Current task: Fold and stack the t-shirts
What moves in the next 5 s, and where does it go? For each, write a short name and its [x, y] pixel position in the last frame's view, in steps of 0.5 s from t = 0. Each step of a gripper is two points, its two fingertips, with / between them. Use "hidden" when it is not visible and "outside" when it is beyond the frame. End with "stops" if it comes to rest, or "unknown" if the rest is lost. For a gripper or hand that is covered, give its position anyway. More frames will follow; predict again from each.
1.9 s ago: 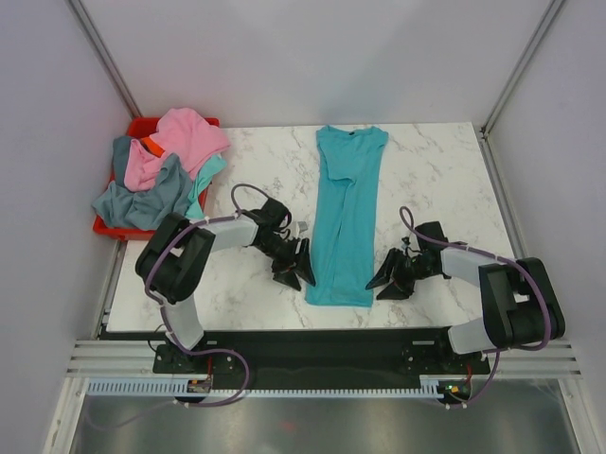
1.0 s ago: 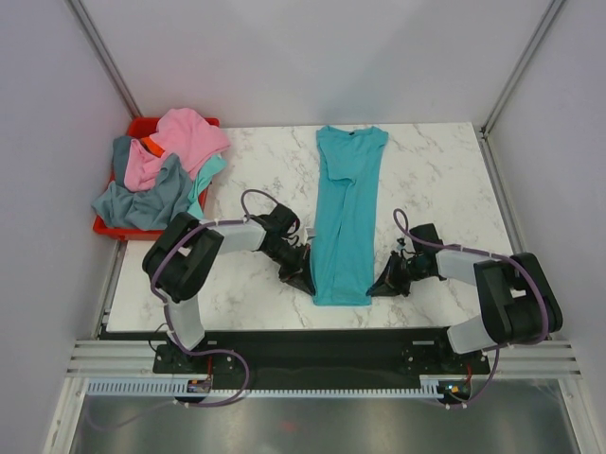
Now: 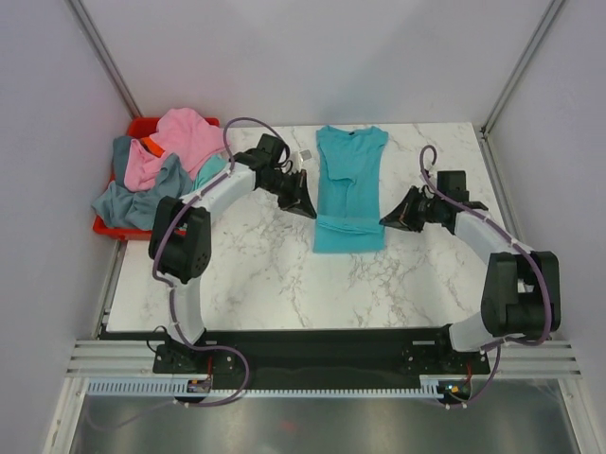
robot's left gripper: [316, 217]/[316, 217] [317, 193]/[317, 193] [310, 185]/[321, 185] [298, 202]/[314, 200] [305, 231]/[318, 224] [312, 236]/[324, 229] [319, 239]/[328, 233] [322, 236]/[322, 236] [330, 230]/[330, 230] [328, 238]/[328, 238] [329, 219]/[329, 219]
robot's right gripper: [381, 222]/[381, 222] [378, 194]/[378, 194] [377, 186]/[380, 188] [385, 192]/[394, 201] [379, 226]/[388, 236] [376, 230]/[384, 239] [373, 229]/[379, 236] [376, 232]/[378, 234] [379, 218]/[379, 218] [381, 210]/[381, 210] [381, 205]/[381, 205]

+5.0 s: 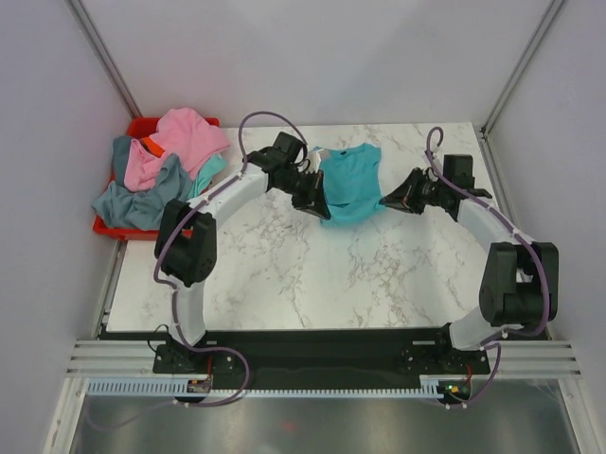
teal t-shirt: [348, 184] [352, 183] [350, 177] [349, 174] [348, 174] [348, 174] [348, 174] [348, 174] [349, 176] [351, 177] [377, 174]
robot's left gripper: [329, 218]/[329, 218] [327, 196]/[327, 196] [328, 171]/[328, 171] [304, 150]/[324, 154] [300, 177]/[316, 172] [300, 198]/[313, 191] [296, 176]/[311, 172] [297, 182]/[312, 178] [308, 182]/[322, 180] [310, 182]/[326, 180] [298, 173]/[316, 172]
robot's right gripper: [381, 203]/[381, 203] [378, 175]/[378, 175] [375, 153]/[375, 153] [363, 137]/[373, 143] [372, 156]/[385, 161] [377, 156]/[391, 161] [374, 157]/[383, 165] [372, 163]/[379, 171] [369, 170]/[374, 176] [368, 178]/[368, 178] [403, 174]/[403, 174]

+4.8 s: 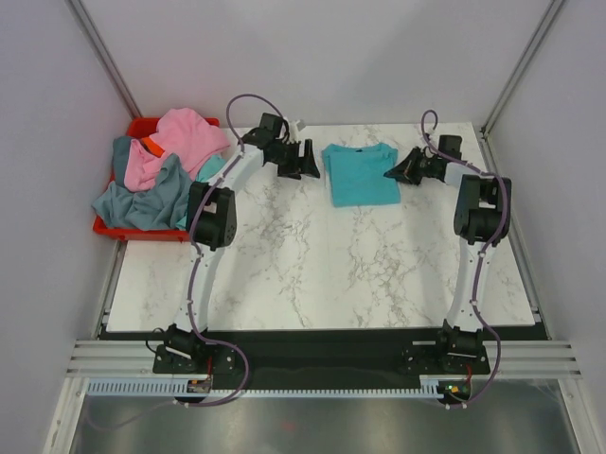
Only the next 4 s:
teal t-shirt: [363, 175] [400, 172] [428, 166] [449, 163] [460, 160] stops
robot's left gripper: [302, 178]/[319, 176] [298, 174]/[315, 172] [296, 173]/[314, 172] [295, 174]/[312, 174] [297, 177]/[315, 179] [303, 179]/[321, 183] [302, 177]/[322, 181] [270, 150]/[297, 157] [246, 161]/[275, 166]
robot's right gripper: [386, 176]/[386, 176] [425, 172]/[425, 172] [462, 161]/[462, 161] [476, 159]/[476, 159] [486, 162]/[486, 162] [491, 159]/[491, 159] [489, 138]/[512, 145] [443, 144]/[468, 150] [407, 167]/[436, 169]

